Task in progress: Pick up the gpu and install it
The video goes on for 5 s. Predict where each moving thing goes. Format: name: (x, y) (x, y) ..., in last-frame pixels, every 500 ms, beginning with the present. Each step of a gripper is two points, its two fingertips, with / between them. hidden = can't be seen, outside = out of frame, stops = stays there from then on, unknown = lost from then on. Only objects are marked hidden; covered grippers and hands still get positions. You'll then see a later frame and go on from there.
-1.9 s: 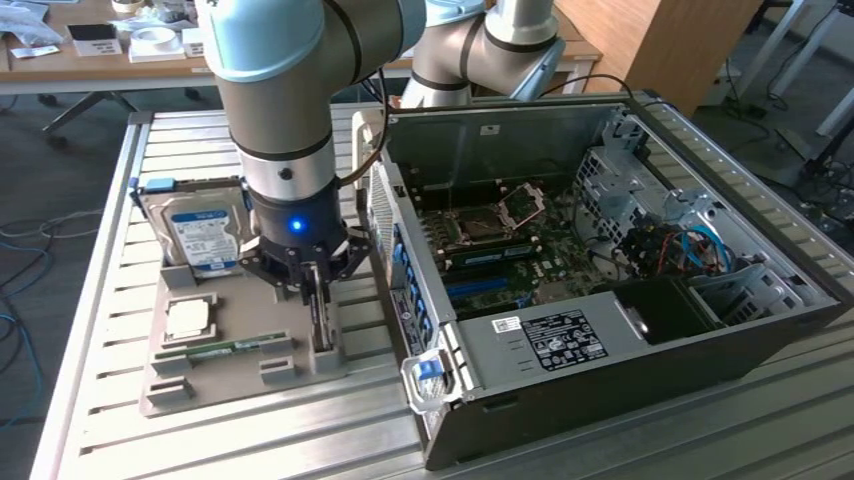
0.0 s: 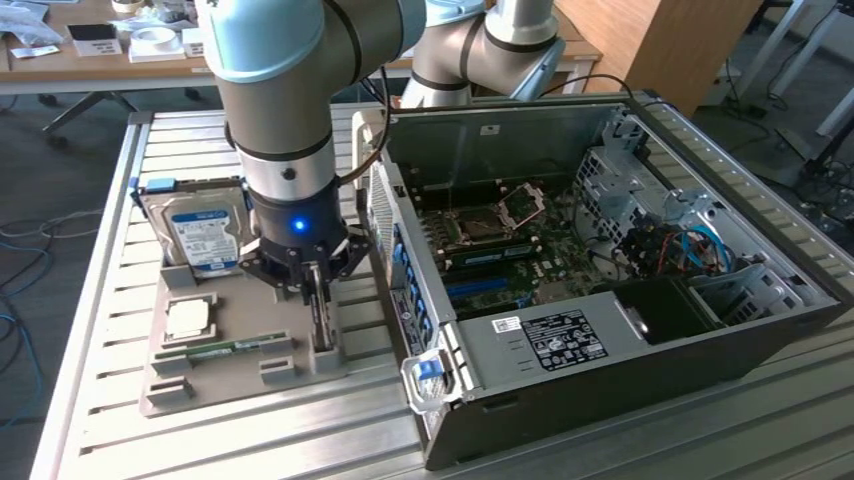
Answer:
graphics card: (319, 300) (318, 297) (318, 294) (317, 288) (315, 280) (314, 271) (312, 259) (309, 237) (307, 220) (306, 208) (305, 200)
gripper: (327, 297)/(311, 300) (326, 296)/(311, 299) (326, 292)/(310, 295) (325, 286)/(309, 289) (324, 279)/(308, 282) (323, 270)/(307, 273) (322, 260)/(305, 262) (321, 245)/(303, 248) (318, 227)/(300, 229) (317, 215)/(298, 218) (316, 206)/(297, 209)

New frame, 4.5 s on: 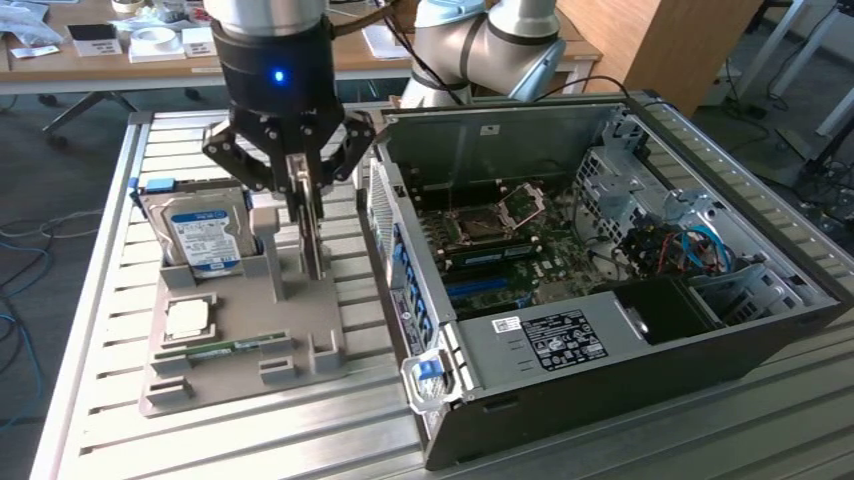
graphics card: (306, 208) (305, 200) (304, 193) (303, 185) (302, 177) (301, 176) (301, 174) (300, 173) (300, 170) (299, 165) (299, 159)
gripper: (317, 215)/(298, 218) (316, 206)/(297, 209) (316, 199)/(296, 202) (315, 194)/(295, 197) (314, 187)/(294, 189) (314, 183)/(293, 185) (314, 183)/(293, 185) (314, 183)/(293, 185) (314, 182)/(293, 185) (313, 177)/(292, 179) (313, 172)/(291, 175)

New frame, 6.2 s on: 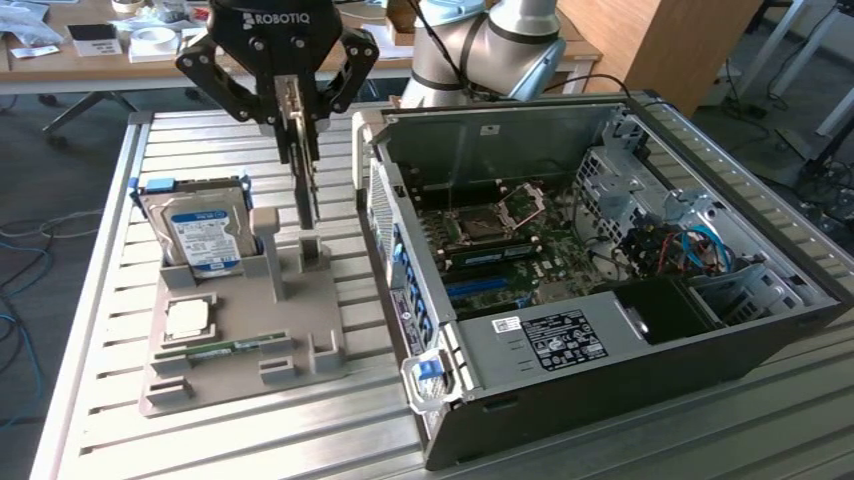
graphics card: (298, 145) (296, 140) (305, 138) (320, 137) (349, 136) (377, 136) (407, 135) (431, 134) (451, 133) (475, 131) (496, 130)
gripper: (311, 159)/(290, 162) (311, 152)/(289, 155) (314, 152)/(292, 154) (334, 150)/(312, 152) (359, 147)/(338, 149) (385, 144)/(364, 147) (410, 142)/(390, 144) (434, 139)/(415, 141) (454, 137)/(436, 139) (477, 135)/(459, 137) (499, 133)/(482, 135)

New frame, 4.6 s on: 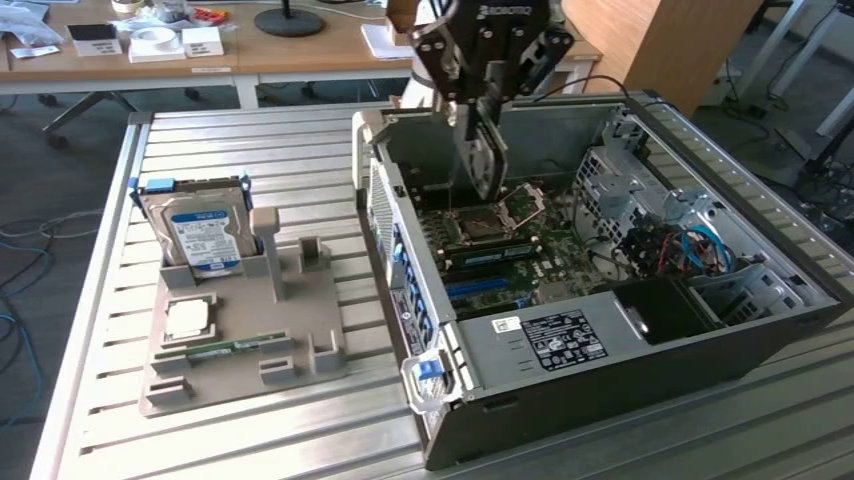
graphics card: (480, 131) (500, 130) (520, 129) (541, 128) (558, 126) (574, 125) (592, 124) (596, 126) (597, 129) (599, 132) (605, 136)
gripper: (482, 135)/(464, 136) (504, 133)/(486, 134) (525, 131)/(508, 132) (546, 129)/(530, 130) (566, 127)/(550, 129) (584, 125)/(569, 127) (603, 123)/(588, 125) (611, 123)/(597, 124) (610, 127)/(595, 128) (610, 133)/(595, 135) (619, 135)/(605, 137)

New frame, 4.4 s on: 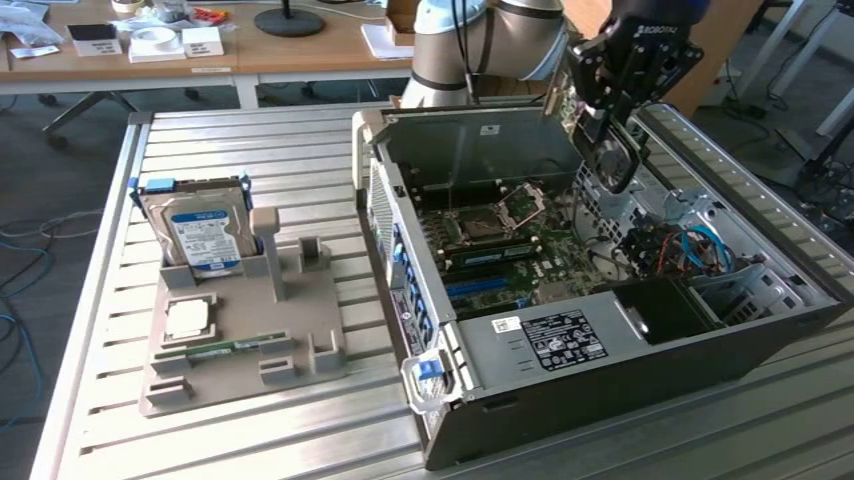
graphics card: (598, 131) (604, 135) (610, 139) (616, 144) stops
gripper: (608, 132)/(593, 134) (617, 134)/(603, 136) (626, 138)/(612, 140) (634, 142)/(621, 143) stops

